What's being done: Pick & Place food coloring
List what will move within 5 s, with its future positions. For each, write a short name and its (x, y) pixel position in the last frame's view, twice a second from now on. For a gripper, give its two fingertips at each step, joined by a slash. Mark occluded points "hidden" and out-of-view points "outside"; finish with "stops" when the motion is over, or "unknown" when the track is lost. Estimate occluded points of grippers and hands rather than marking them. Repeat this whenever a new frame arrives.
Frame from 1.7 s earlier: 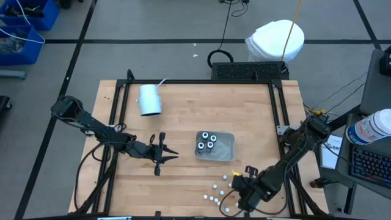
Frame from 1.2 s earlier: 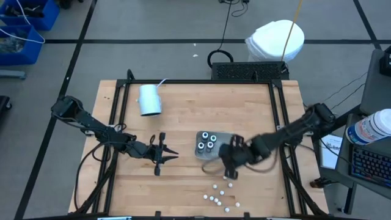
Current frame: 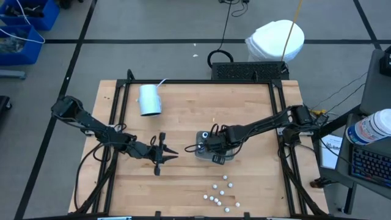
robot's right gripper: (219, 147)/(219, 145) (219, 148)/(220, 146) (218, 150)/(219, 147) (217, 150)/(219, 145) (217, 150)/(219, 144) (222, 173)/(223, 170) (227, 176)/(227, 176) (226, 175)/(226, 173) (228, 196)/(229, 188) (231, 187)/(233, 180) (222, 183)/(222, 175)

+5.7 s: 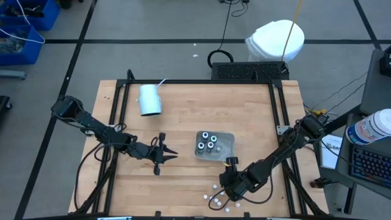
robot's right gripper: (224, 182)/(224, 174) (223, 182)/(223, 174) (224, 181)/(223, 178) (223, 179)/(223, 179) (222, 179)/(222, 175) (226, 182)/(226, 177) (225, 180)/(225, 175) (228, 188)/(228, 182) stops

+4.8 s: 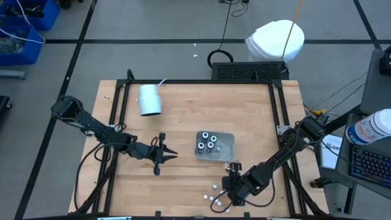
robot's right gripper: (228, 189)/(228, 182) (230, 188)/(230, 181) (230, 190)/(230, 184) (230, 191)/(230, 188) (229, 145)/(229, 143) (223, 143)/(223, 141) (223, 146)/(223, 144) (222, 147)/(223, 141) (223, 148)/(224, 144) (222, 173)/(222, 173) (215, 175)/(215, 174)

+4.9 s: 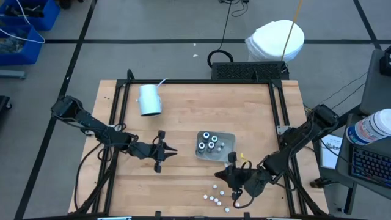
robot's left gripper: (178, 151)/(178, 153) (177, 144)/(177, 147) (178, 140)/(179, 143) (179, 137)/(180, 139) (179, 144)/(179, 147) (179, 144)/(179, 147) (178, 144)/(178, 147) (178, 144)/(178, 147) (178, 148)/(178, 150) stops
robot's right gripper: (214, 174)/(214, 174) (221, 172)/(221, 172) (227, 177)/(227, 177) (224, 176)/(224, 176) (231, 198)/(231, 198) (241, 207)/(240, 203) (239, 213)/(237, 201) (245, 215)/(242, 205) (241, 219)/(238, 209) (240, 215)/(237, 205) (238, 211)/(235, 201)

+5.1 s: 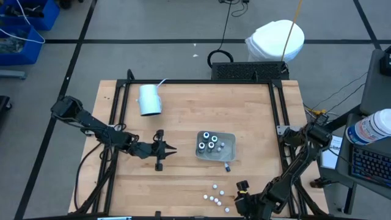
robot's right gripper: (238, 211)/(235, 201) (237, 208)/(234, 199) (238, 207)/(235, 198) (236, 208)/(235, 201) (237, 208)/(236, 203) (236, 203)/(235, 201) (221, 146)/(221, 144) (222, 141)/(223, 139) (223, 148)/(223, 146) (225, 151)/(225, 149) (226, 149)/(226, 147)

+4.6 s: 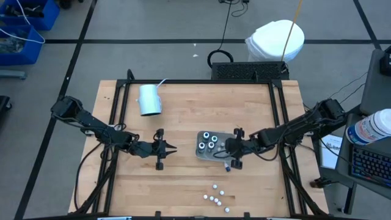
robot's left gripper: (178, 148)/(178, 151) (178, 148)/(178, 151) (178, 148)/(178, 151) (178, 148)/(178, 151) (178, 148)/(178, 151) (178, 148)/(178, 151) (178, 148)/(178, 151) (178, 148)/(178, 151) (178, 148)/(178, 151) (179, 147)/(179, 150) (185, 174)/(184, 176)
robot's right gripper: (226, 151)/(226, 149) (226, 149)/(226, 147) (225, 147)/(225, 145) (225, 147)/(225, 145) (225, 148)/(225, 145) (225, 150)/(225, 147) (225, 150)/(225, 147) (225, 149)/(225, 146) (225, 150)/(226, 144) (231, 142)/(231, 142) (235, 145)/(235, 145)

